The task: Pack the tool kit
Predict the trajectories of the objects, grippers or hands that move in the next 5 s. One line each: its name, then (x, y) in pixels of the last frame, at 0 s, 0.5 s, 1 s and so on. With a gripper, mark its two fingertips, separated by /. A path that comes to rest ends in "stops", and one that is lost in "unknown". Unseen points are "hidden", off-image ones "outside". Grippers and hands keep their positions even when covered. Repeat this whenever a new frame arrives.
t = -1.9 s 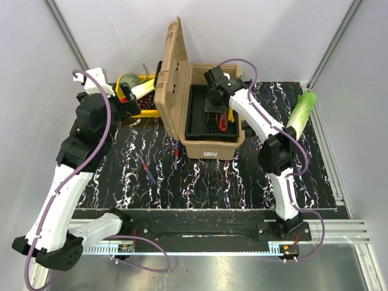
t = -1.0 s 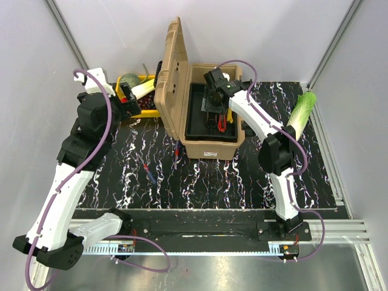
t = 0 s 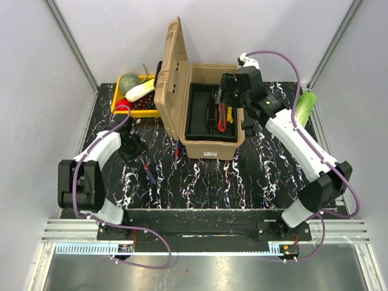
blue and red screwdriver: (147, 170) (147, 170) (137, 141) (135, 121) (152, 106) (160, 93) (192, 68) (200, 99) (201, 105) (202, 109) (202, 110)
robot's left gripper: (138, 166)/(149, 158) (144, 167)/(147, 165) (137, 144)/(137, 144) (128, 109)/(129, 109) (153, 97)/(153, 97) (154, 89)/(163, 94) (125, 99)/(146, 96) (141, 144)/(155, 136) (158, 147)/(170, 141) (166, 146)/(178, 141) (170, 146)/(179, 143)
robot's right gripper: (216, 95)/(233, 98) (220, 95)/(237, 99) (209, 94)/(226, 95) (186, 97)/(192, 87) (162, 123)/(160, 109) (159, 112)/(159, 111) (193, 77)/(196, 77) (199, 113)/(202, 114) (196, 113)/(203, 114) (198, 109)/(207, 111) (207, 109)/(217, 112)

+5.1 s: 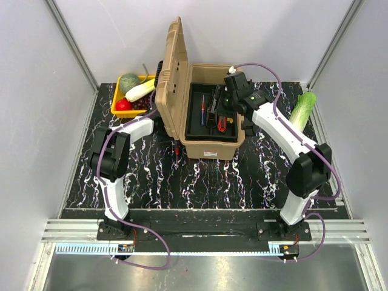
tan toolbox: (202, 102) (203, 102) (204, 102) (204, 102) (204, 102) (204, 102) (204, 102) (204, 102) (204, 102) (206, 102) (210, 102)
blue and red screwdriver: (176, 152) (174, 152) (151, 129) (141, 101) (163, 91) (189, 80) (200, 94) (199, 109) stops
robot's left gripper: (171, 145)/(179, 142) (172, 144)/(176, 143) (144, 127)/(148, 126) (134, 84)/(138, 84) (174, 80)/(176, 81) (170, 73)/(184, 75) (138, 74)/(160, 71) (128, 79)/(150, 73) (138, 78)/(160, 74) (166, 75)/(180, 76) (193, 76)/(205, 79)
robot's right gripper: (209, 110)/(218, 113) (211, 110)/(221, 113) (198, 103)/(214, 107) (184, 100)/(187, 93) (170, 111)/(169, 100) (175, 98)/(175, 97) (199, 102)/(199, 103) (197, 113)/(201, 114) (200, 104)/(212, 106) (239, 101)/(251, 106) (251, 106)/(262, 114)

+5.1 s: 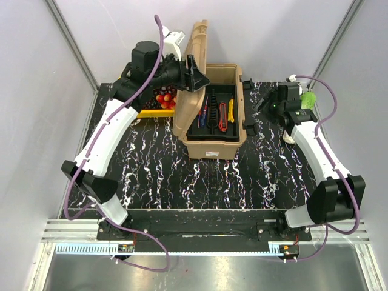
tan toolbox: (211, 102) (213, 106) (214, 109) stops
robot's left gripper: (197, 77)/(209, 80) (201, 82)/(215, 86) (210, 105)/(226, 113) (213, 115)/(230, 126) (216, 117)/(233, 125) (217, 119)/(234, 126) (220, 119)/(235, 126) stops
robot's right gripper: (254, 106)/(265, 114) (268, 125)/(274, 137) (265, 135)/(268, 147) (259, 139)/(259, 152) (255, 132)/(252, 143) (245, 130)/(242, 141) (249, 128)/(244, 139) (247, 127)/(244, 137) (246, 126)/(245, 138) (246, 127)/(239, 141) (246, 128)/(241, 135)

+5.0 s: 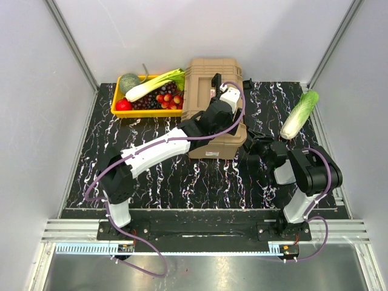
robot's left gripper: (220, 119)/(235, 126) (220, 119)/(235, 126) (220, 119)/(235, 126) (219, 119)/(233, 126) (219, 118)/(234, 126) (219, 116)/(237, 128) (218, 116)/(238, 126) (214, 116)/(234, 126) (184, 114)/(207, 121) (169, 123)/(189, 124) (176, 128)/(194, 128)
robot's right gripper: (246, 128)/(241, 135) (247, 129)/(245, 134) (248, 123)/(248, 131) (244, 121)/(245, 131) (243, 124)/(247, 135) (242, 125)/(248, 134) (243, 127)/(250, 135) (256, 126)/(259, 129) (258, 125)/(258, 125) (250, 130)/(250, 130) (246, 130)/(246, 130)

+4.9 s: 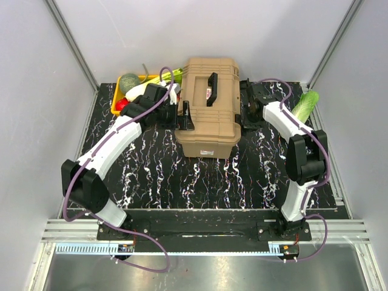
robot's left gripper: (176, 128)/(194, 128) (175, 127)/(191, 127) (170, 110)/(188, 109) (172, 91)/(190, 89) (178, 99)/(195, 96) (178, 98)/(195, 95) (178, 100)/(195, 97) stops
robot's right gripper: (247, 131)/(247, 131) (238, 138)/(238, 138) (253, 117)/(259, 122) (249, 103)/(252, 111) (242, 86)/(241, 94) (239, 81)/(236, 89) (239, 82)/(233, 92) (238, 82)/(234, 89) (237, 81)/(235, 89) (237, 80)/(238, 88) (236, 79)/(236, 90)

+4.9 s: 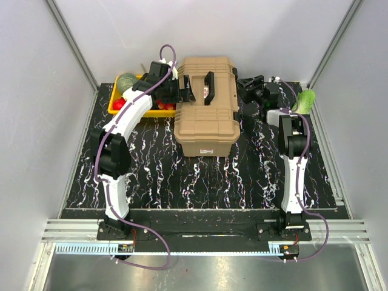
robot's left gripper: (178, 101)/(195, 99) (178, 97)/(195, 95) (180, 84)/(196, 80) (180, 83)/(197, 80) (180, 87)/(197, 85) (180, 87)/(197, 85) (181, 88)/(197, 86) (180, 90)/(197, 88) stops
robot's right gripper: (236, 79)/(237, 90) (235, 78)/(230, 90) (239, 73)/(232, 83) (239, 74)/(234, 85) (239, 76)/(238, 90) (241, 79)/(242, 90) (249, 85)/(252, 89) (252, 80)/(252, 80) (247, 92)/(247, 92) (254, 88)/(254, 88) (249, 78)/(250, 78)

